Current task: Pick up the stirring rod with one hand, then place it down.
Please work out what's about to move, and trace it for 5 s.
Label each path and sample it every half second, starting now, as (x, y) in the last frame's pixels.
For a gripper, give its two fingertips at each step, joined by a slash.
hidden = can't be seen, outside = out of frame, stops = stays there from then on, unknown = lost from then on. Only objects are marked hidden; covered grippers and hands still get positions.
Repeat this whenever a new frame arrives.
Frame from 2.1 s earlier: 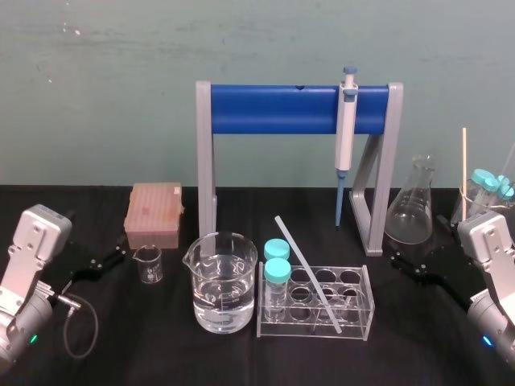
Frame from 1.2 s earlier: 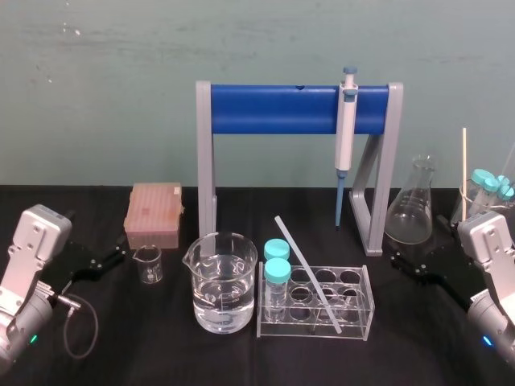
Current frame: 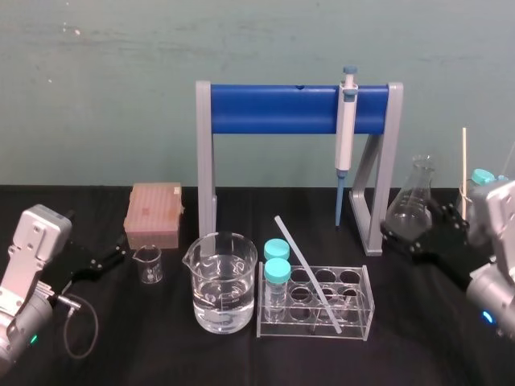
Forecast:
white stirring rod: (308, 274) (308, 274) (308, 274) (308, 274) (308, 274) (308, 274) (308, 274) (308, 267) (322, 235) (366, 186) (402, 163)
robot's right gripper: (381, 221)/(424, 202) (312, 217)/(345, 198) (274, 237)/(304, 212) (256, 242)/(286, 216) (252, 242)/(282, 214) (256, 237)/(278, 217) (266, 231)/(273, 224) (270, 227)/(273, 225) (289, 192)/(292, 189) (364, 109)/(367, 107) (402, 102)/(406, 101)

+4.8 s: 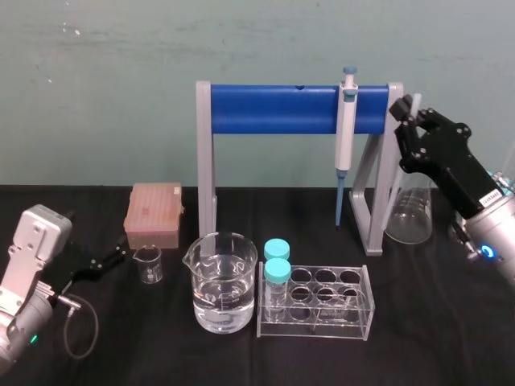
white stirring rod: (401, 162) (403, 166) (403, 168) (402, 169) (401, 169) (399, 170) (384, 186) (354, 217) (340, 231) (331, 241) (322, 250)
robot's right gripper: (395, 100)/(399, 99) (399, 107)/(403, 105) (396, 108)/(400, 107) (395, 109)/(399, 107) (394, 108)/(398, 107) (392, 110)/(396, 108) (385, 117)/(389, 115) (336, 165)/(339, 163) (323, 176)/(325, 174) (309, 180)/(311, 178) (298, 197)/(300, 194)

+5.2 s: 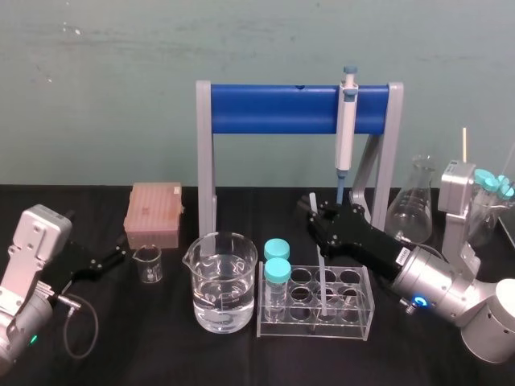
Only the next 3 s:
white stirring rod: (319, 254) (319, 262) (318, 263) (313, 266) (310, 273) stops
robot's right gripper: (296, 204)/(298, 202) (295, 213)/(297, 210) (295, 214)/(297, 212) (288, 216)/(299, 206) (281, 222)/(304, 200) (322, 236)/(352, 212) (397, 223)/(440, 209)

